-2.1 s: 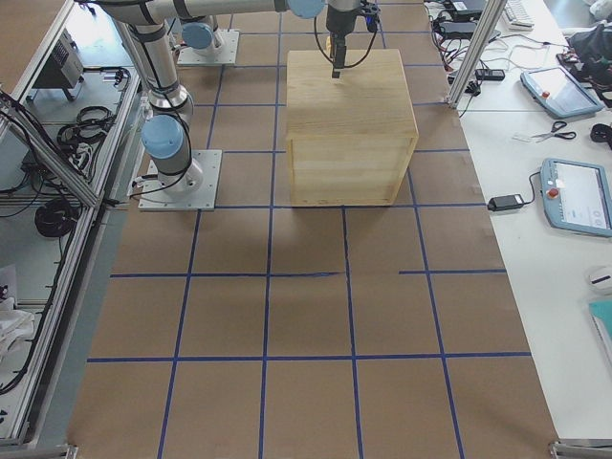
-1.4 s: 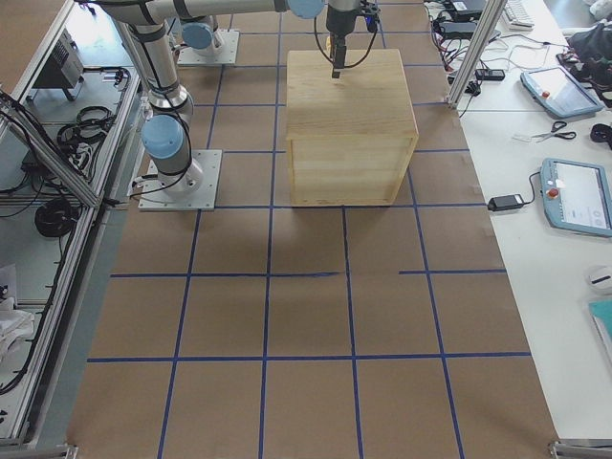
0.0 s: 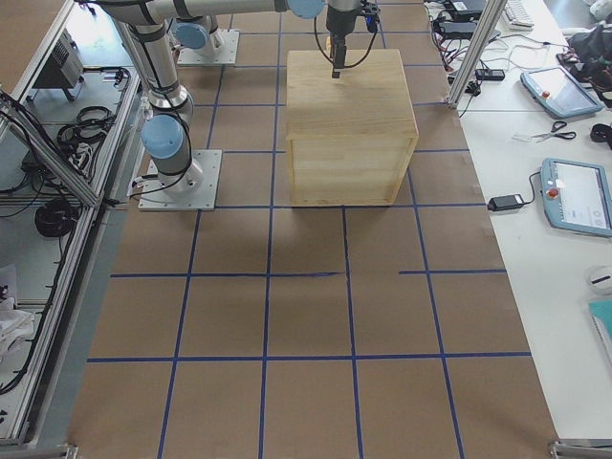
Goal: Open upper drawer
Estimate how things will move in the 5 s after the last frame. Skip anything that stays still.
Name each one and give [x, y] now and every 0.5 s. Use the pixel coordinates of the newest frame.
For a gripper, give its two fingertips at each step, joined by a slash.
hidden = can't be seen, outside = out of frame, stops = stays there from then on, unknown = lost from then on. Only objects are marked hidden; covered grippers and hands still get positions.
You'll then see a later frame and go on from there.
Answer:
right gripper: outside outside [347, 52]/[347, 48] [346, 57]/[346, 53] [345, 62]/[345, 58] [344, 65]/[344, 61] [343, 65]/[343, 61] [342, 65]/[342, 61] [341, 63]/[341, 59] [340, 60]/[340, 56] [339, 55]/[339, 51]

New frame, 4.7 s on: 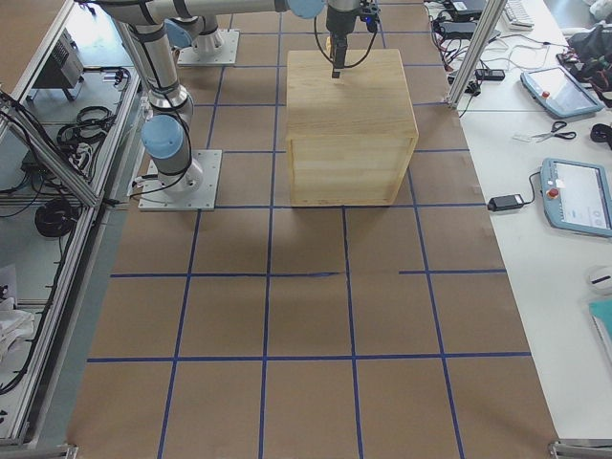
wooden upper drawer: hidden hidden [345, 79] [345, 73] [343, 65] [342, 58] stops
right gripper: [339, 59]/[339, 55] [339, 52]/[339, 49] [338, 46]/[338, 42] [338, 41]/[338, 37] [338, 35]/[338, 31] [338, 30]/[338, 26] [338, 27]/[338, 24] [338, 25]/[338, 21] outside outside outside

